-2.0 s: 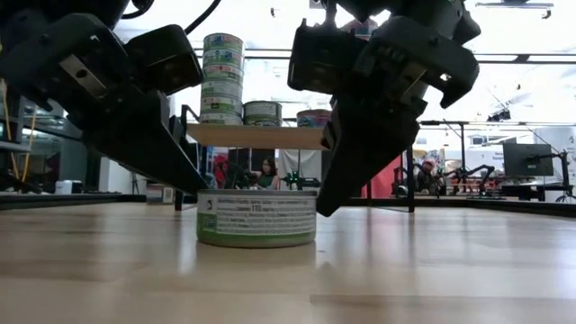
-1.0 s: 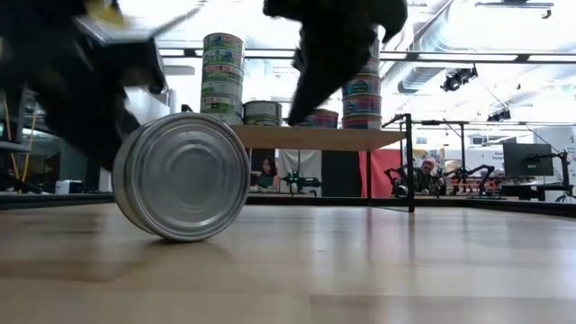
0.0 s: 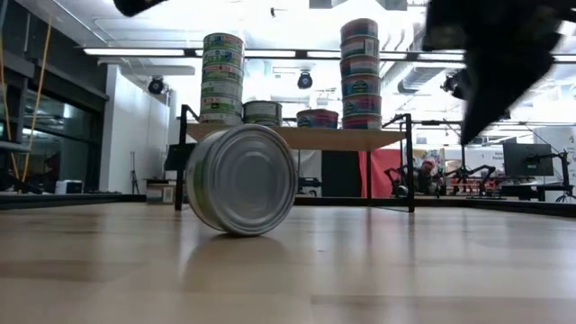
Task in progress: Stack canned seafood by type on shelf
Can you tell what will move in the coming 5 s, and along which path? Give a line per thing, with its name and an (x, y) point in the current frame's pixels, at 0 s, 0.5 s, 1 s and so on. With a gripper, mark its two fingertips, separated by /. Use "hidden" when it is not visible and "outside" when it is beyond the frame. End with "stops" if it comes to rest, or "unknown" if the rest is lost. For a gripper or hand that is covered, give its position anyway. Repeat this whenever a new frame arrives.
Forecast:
green-labelled tuna can: (242, 180) (241, 180) (231, 180) (228, 180) (257, 60) hidden (222, 12) (222, 24) stops
robot's left gripper: outside (241, 96)/(272, 70) (221, 131)/(254, 111) (213, 155)/(238, 142) (258, 30)/(260, 20) outside outside/(212, 6) (216, 20)/(212, 29) (217, 20)/(213, 30) (213, 26)/(209, 34) (217, 22)/(214, 29)
robot's right gripper: (458, 147)/(458, 147) (513, 179)/(513, 179) (503, 178)/(503, 178) (499, 177)/(499, 177) (490, 174)/(490, 174) (459, 171)/(459, 171) stops

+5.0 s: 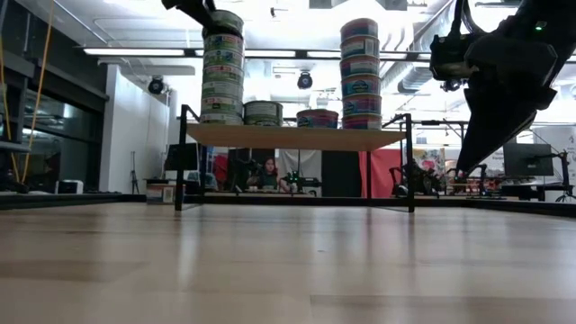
robot's left gripper: (216, 22)/(213, 30) (216, 21)/(213, 29) (218, 20)/(215, 30) (213, 16)/(210, 30) outside (79, 107)/(112, 95) (102, 101)/(135, 85) (134, 149)/(163, 136) (145, 176)/(172, 170) (141, 185)/(166, 185) (146, 192)/(147, 192)
robot's right gripper: (460, 171)/(460, 171) (460, 171)/(460, 171) (459, 171)/(459, 171) (458, 171)/(458, 171) (457, 170)/(457, 170) (451, 171)/(451, 171) (444, 174)/(444, 174) (444, 175)/(444, 175) (433, 174)/(433, 174) (428, 172)/(428, 172) (428, 171)/(428, 171)

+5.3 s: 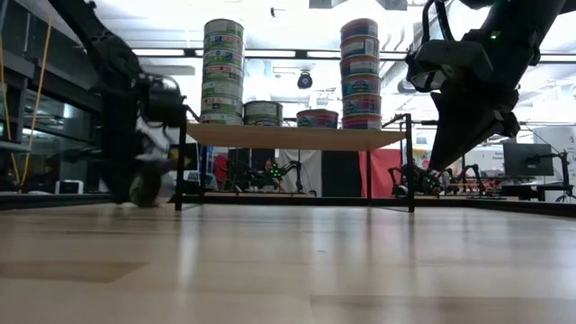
blue and pink pull-tab can: (152, 187) (153, 185) (149, 185) (140, 184) (119, 184) (99, 184) (92, 184) (95, 184) (131, 184) (158, 184) (160, 184)
robot's left gripper: (115, 205)/(115, 205) (128, 180)/(128, 180) (165, 152)/(165, 152) (162, 174)/(162, 174) (127, 169)/(127, 169) (141, 122)/(141, 122) (95, 148)/(95, 148) (87, 164)/(87, 164) (123, 172)/(123, 172) (157, 152)/(157, 152) (166, 120)/(166, 120)
robot's right gripper: (432, 171)/(432, 171) (429, 169)/(429, 169) (421, 166)/(421, 166) (412, 160)/(412, 160) (412, 160)/(412, 160) (409, 159)/(409, 159) (409, 159)/(409, 159) (409, 159)/(409, 159) (408, 157)/(408, 157) (408, 158)/(408, 158) (413, 159)/(413, 159)

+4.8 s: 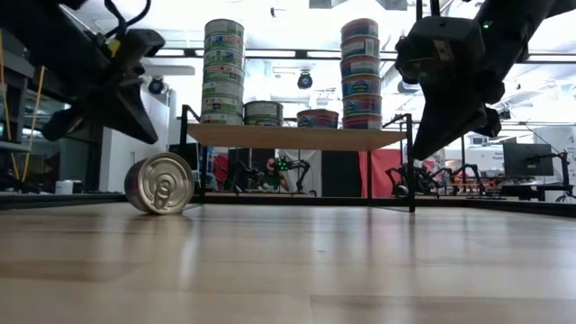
blue and pink pull-tab can: (159, 184) (161, 184) (161, 184) (161, 184) (166, 171) (207, 117) (266, 55) (280, 40) (284, 36) (385, 59) (453, 45)
robot's left gripper: (155, 141)/(155, 141) (181, 78)/(181, 76) (139, 129)/(153, 120) (140, 166)/(166, 161) (140, 177)/(155, 176) (171, 111)/(170, 88) (244, 71)/(243, 53) (258, 53)/(257, 36) (261, 48)/(258, 32) (183, 87)/(171, 74) (197, 90)/(209, 43)
robot's right gripper: (413, 160)/(413, 160) (411, 158)/(411, 158) (411, 159)/(411, 159) (410, 159)/(410, 159) (410, 158)/(410, 158) (390, 61)/(390, 61) outside (301, 13)/(300, 39) (289, 27)/(289, 41) (386, 50)/(379, 60) (459, 35)/(466, 53)

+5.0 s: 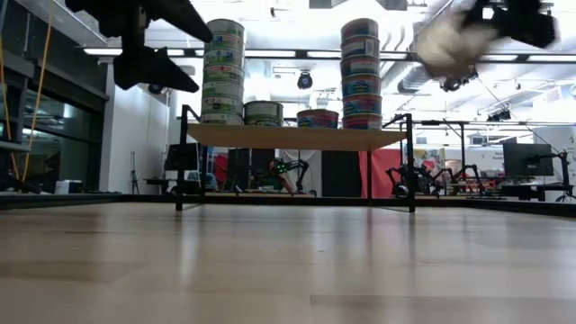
blue and pink pull-tab can: (453, 45) (382, 45) (333, 64) (310, 85) (314, 93) (315, 94) (314, 97) stops
robot's left gripper: (197, 90)/(209, 43) (205, 89)/(218, 46) (197, 89)/(199, 40) (190, 89)/(187, 35) (185, 89)/(179, 33) (181, 96)/(174, 44) (181, 96)/(176, 44) (182, 95)/(177, 43) (244, 57)/(255, 12) (284, 44)/(288, 42) (314, 67)/(314, 67)
robot's right gripper: (459, 35)/(466, 53) (379, 0)/(389, 20) (330, 61)/(332, 79) (312, 64)/(318, 82) (307, 73)/(318, 100) (307, 78)/(321, 103) (300, 76)/(314, 99) (284, 53)/(306, 79) (347, 42)/(374, 59) (396, 65)/(419, 70) (404, 63)/(406, 63)

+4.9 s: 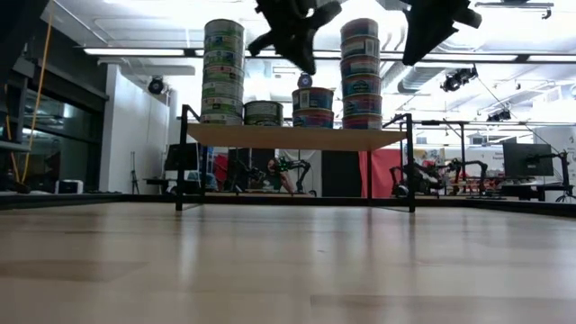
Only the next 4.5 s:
robot's left gripper: (309, 72)/(309, 72) (331, 68)/(331, 68) (344, 97)/(344, 97) (334, 107)/(334, 107) (325, 118)/(325, 118) (334, 111)/(334, 111) (248, 66)/(248, 66) (172, 51)/(172, 51) (148, 69)/(148, 69) (144, 96)/(144, 96)
robot's right gripper: (405, 64)/(409, 64) (410, 54)/(411, 54) (420, 33)/(420, 33) (420, 33)/(420, 33) (419, 33)/(419, 33) (420, 33)/(420, 33) (423, 30)/(423, 30) (425, 29)/(425, 29) (464, 37)/(464, 37) (449, 81)/(449, 81)

